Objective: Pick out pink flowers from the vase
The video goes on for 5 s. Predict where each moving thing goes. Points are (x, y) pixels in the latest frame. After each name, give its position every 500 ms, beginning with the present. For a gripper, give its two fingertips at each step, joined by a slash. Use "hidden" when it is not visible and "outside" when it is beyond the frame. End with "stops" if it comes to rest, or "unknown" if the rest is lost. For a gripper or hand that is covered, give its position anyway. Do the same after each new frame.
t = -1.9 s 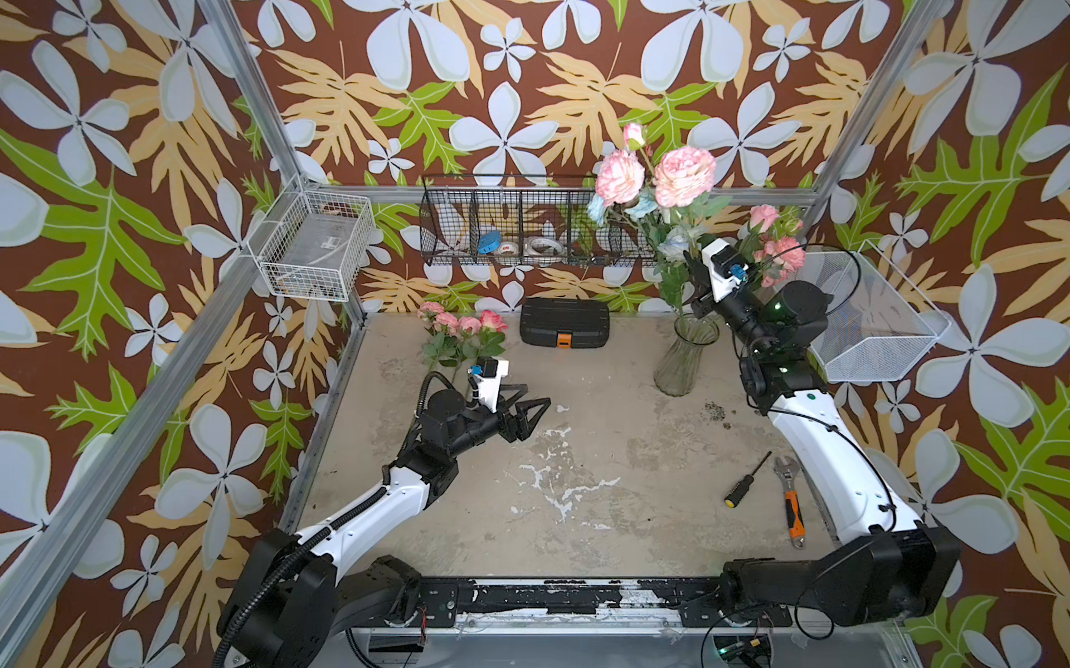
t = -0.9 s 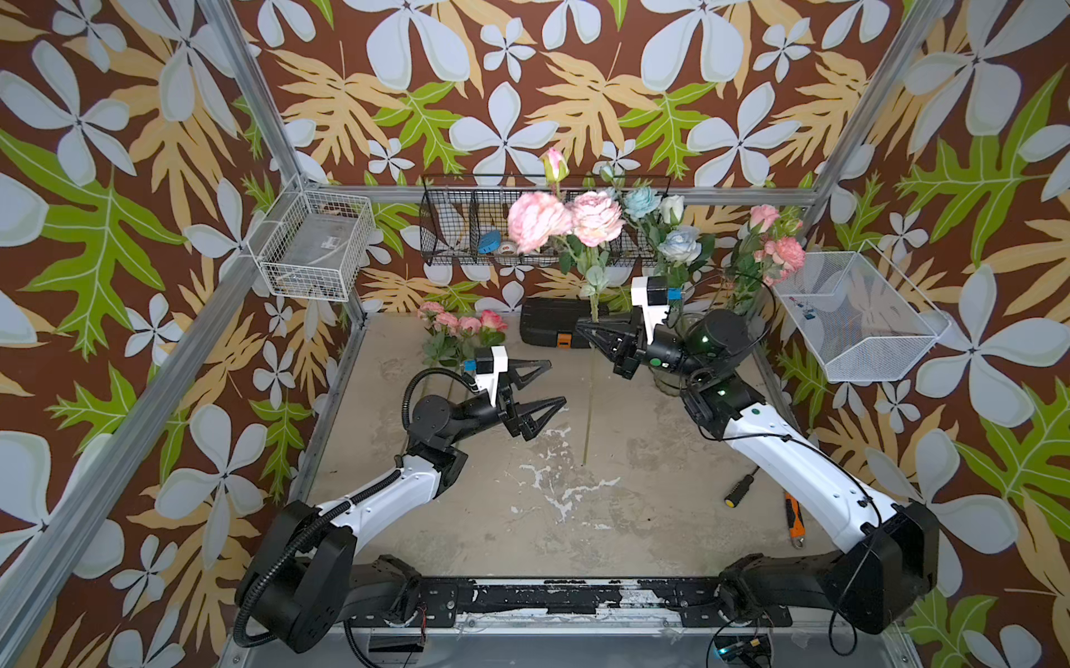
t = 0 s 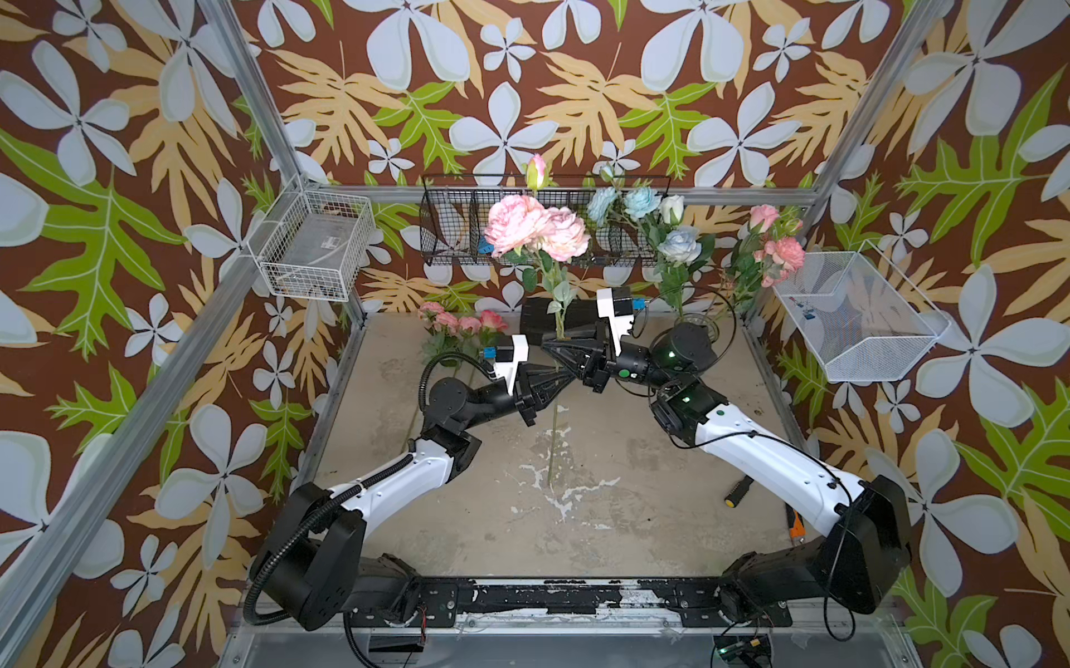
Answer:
pale pink peony stem: (545, 271) (515, 289) (475, 316) (435, 342) (423, 346) (410, 350) (410, 353) (403, 356) stops
robot's left gripper: (574, 370)/(575, 374) (528, 362)/(530, 363) (444, 381)/(446, 381) (399, 383)/(402, 384) (383, 378)/(386, 379) (375, 385)/(377, 386) (377, 374)/(392, 378) (468, 341)/(497, 346) (559, 377)/(578, 400) stops
robot's right gripper: (542, 344)/(543, 337) (577, 381)/(597, 351) (610, 405)/(635, 383) (628, 407)/(655, 384) (626, 408)/(654, 386) (616, 404)/(645, 383) (632, 364)/(667, 348) (713, 307)/(752, 315) (734, 317)/(774, 319) (731, 289)/(766, 284) (734, 283)/(746, 280)

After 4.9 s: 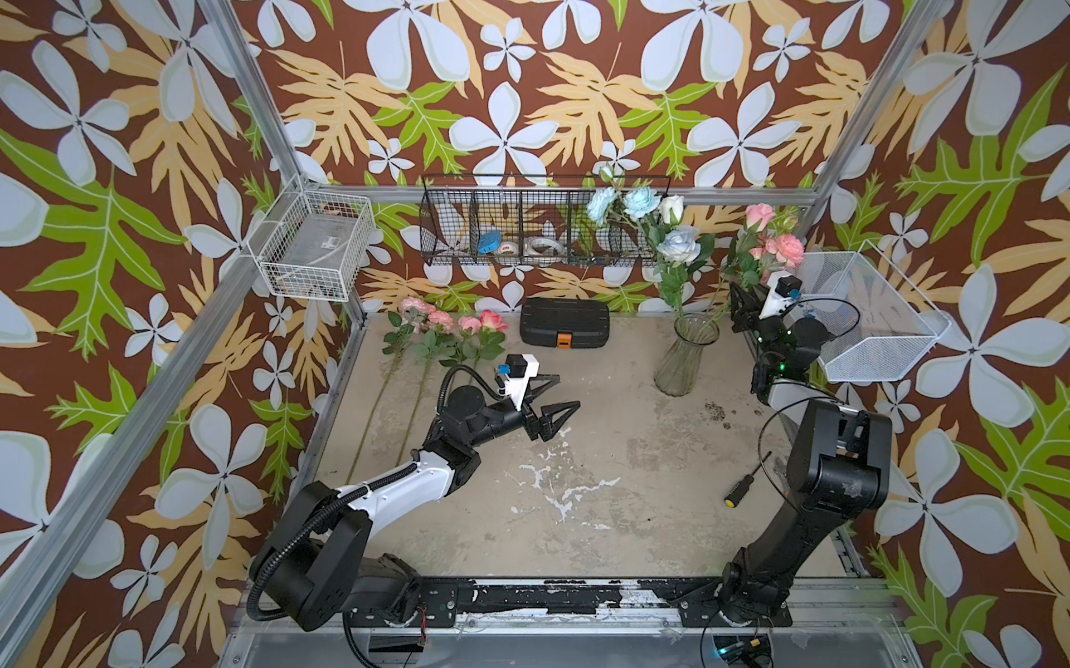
coral pink multi-bloom flower stem: (752, 276) (751, 271) (760, 250) (785, 203) (773, 186) (644, 270) (560, 324) (539, 324) (448, 334) (453, 351) (459, 357)
robot's left gripper: (559, 379)/(579, 404) (560, 379)/(579, 404) (560, 378)/(579, 403) (560, 374)/(579, 400) (555, 368)/(575, 398) (558, 368)/(578, 400) (572, 384)/(573, 386) (553, 369)/(556, 371) (457, 373)/(461, 373) (453, 374)/(456, 374) (458, 383)/(467, 385)
robot's right gripper: (733, 283)/(749, 280) (739, 283)/(743, 282) (746, 271)/(749, 270) (768, 230)/(771, 229) (760, 204)/(763, 203) (574, 326)/(575, 324) (557, 344)/(558, 342) (576, 347)/(598, 319) (609, 379)/(640, 363) (612, 380)/(645, 363) (615, 373)/(651, 358)

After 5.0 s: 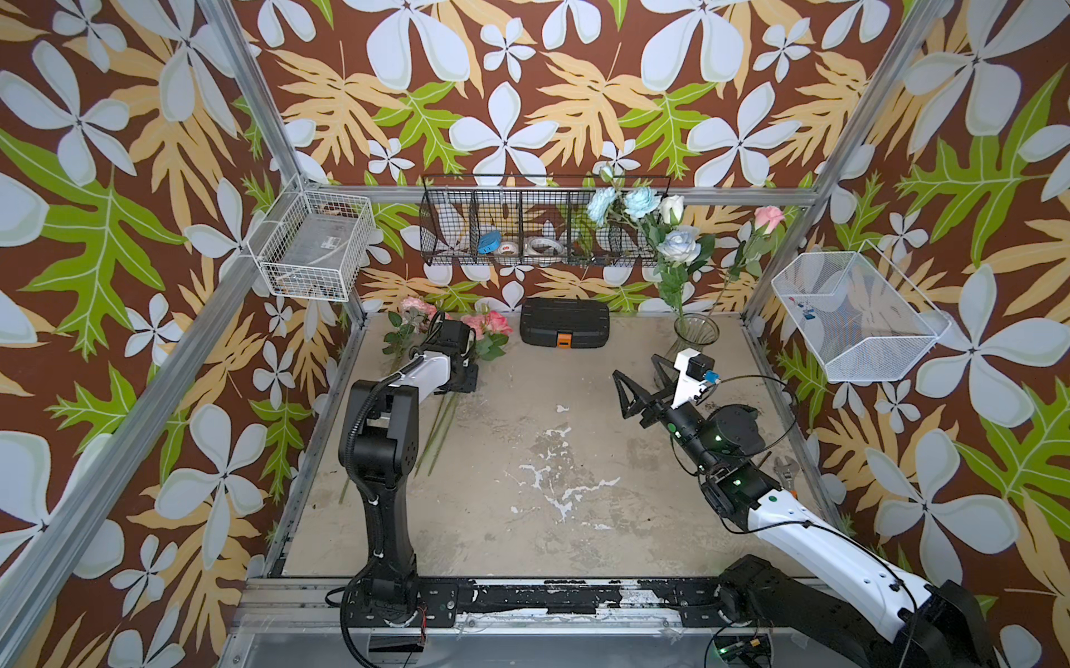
single pink rose: (744, 264) (744, 264) (744, 264) (744, 264) (744, 264) (744, 264) (729, 259) (745, 242) (777, 189) (706, 190) (588, 272)
robot's left gripper: (457, 382)/(469, 384) (464, 348)/(498, 351) (521, 375)/(547, 397) (523, 371)/(547, 398) (522, 370)/(547, 398) (524, 370)/(548, 398) (524, 370)/(548, 398) (523, 373)/(547, 402) (522, 369)/(546, 399) (533, 365)/(553, 401) (557, 368)/(571, 408)
robot's right gripper: (616, 371)/(652, 357) (698, 302)/(735, 310) (721, 304)/(754, 307) (719, 285)/(748, 286) (717, 283)/(732, 283) (714, 280)/(721, 280) (714, 274)/(717, 274) (727, 263)/(729, 262) (754, 219)/(757, 218) (682, 246)/(683, 245) (575, 321)/(575, 319)

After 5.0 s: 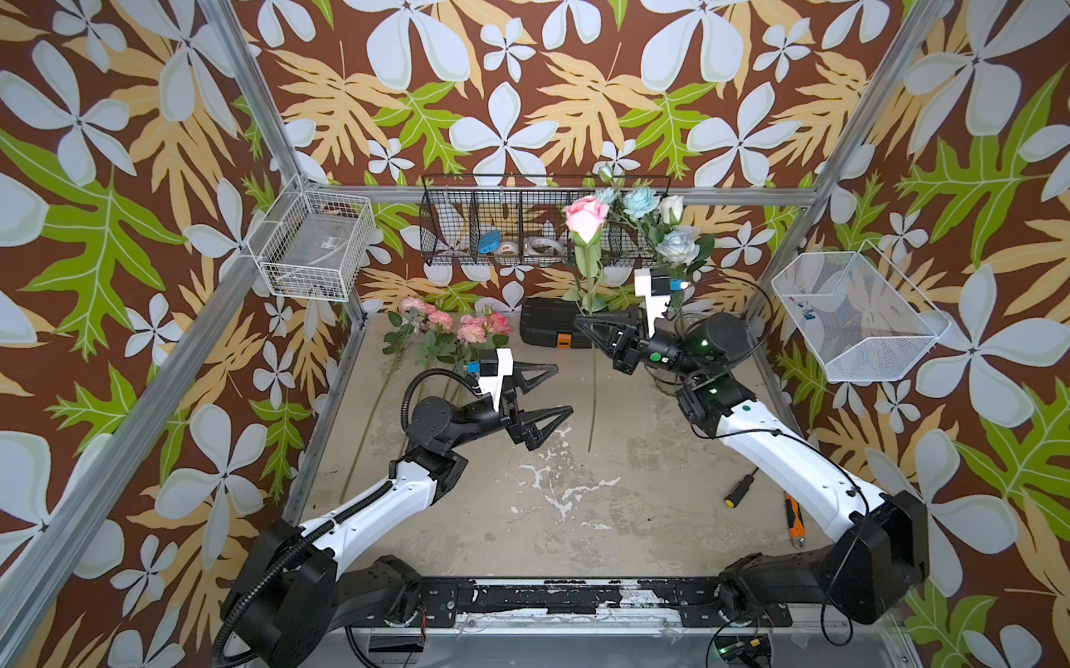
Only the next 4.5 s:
single pink rose: (588, 272) (552, 301) (543, 296) (515, 315) (498, 338) (495, 357) stops
robot's left gripper: (557, 368)/(571, 408) (570, 366)/(580, 395) (573, 380)/(574, 381) (527, 380)/(529, 381) (497, 389)/(499, 389) (491, 397)/(493, 398) (471, 384)/(496, 388) (400, 416)/(444, 408) (376, 431)/(419, 416) (387, 409)/(430, 400)
robot's right gripper: (575, 321)/(575, 319) (540, 344)/(540, 342) (538, 348)/(538, 341) (569, 392)/(587, 363) (591, 414)/(622, 390) (590, 412)/(622, 388) (638, 384)/(683, 377) (706, 384)/(753, 397) (688, 399)/(733, 405) (691, 406)/(735, 412)

